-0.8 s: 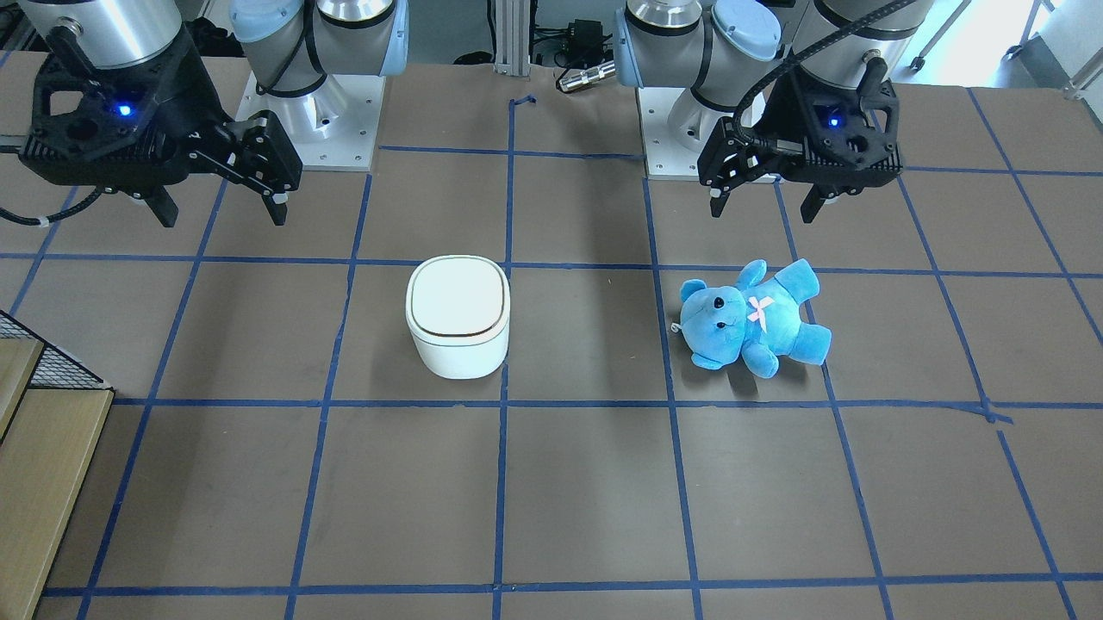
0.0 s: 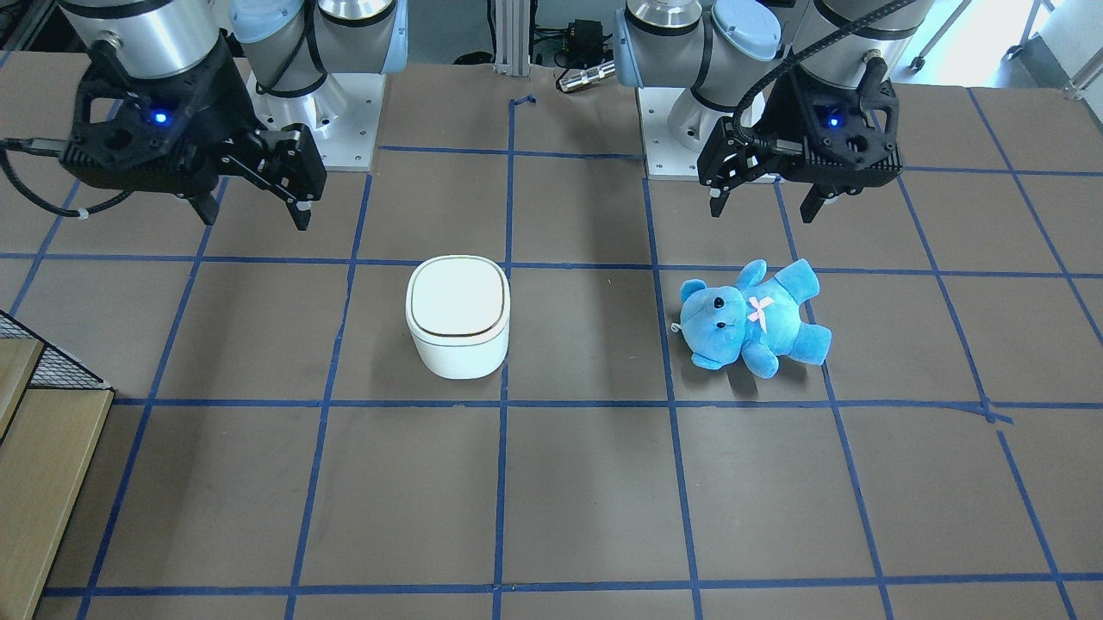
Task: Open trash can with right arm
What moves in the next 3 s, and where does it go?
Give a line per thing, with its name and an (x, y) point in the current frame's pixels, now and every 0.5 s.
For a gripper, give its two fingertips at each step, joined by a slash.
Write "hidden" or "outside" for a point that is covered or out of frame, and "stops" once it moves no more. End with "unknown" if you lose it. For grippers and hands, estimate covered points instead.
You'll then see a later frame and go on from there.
white trash can lid: (458, 294) (458, 294) (458, 294) (459, 295) (464, 293) (481, 277) (481, 277)
robot's right gripper: (304, 222)/(215, 215) (387, 253)/(376, 252) (412, 286)/(411, 286) (423, 287)/(422, 287) (425, 284)/(422, 284) (415, 231)/(342, 225) (288, 209)/(192, 201)

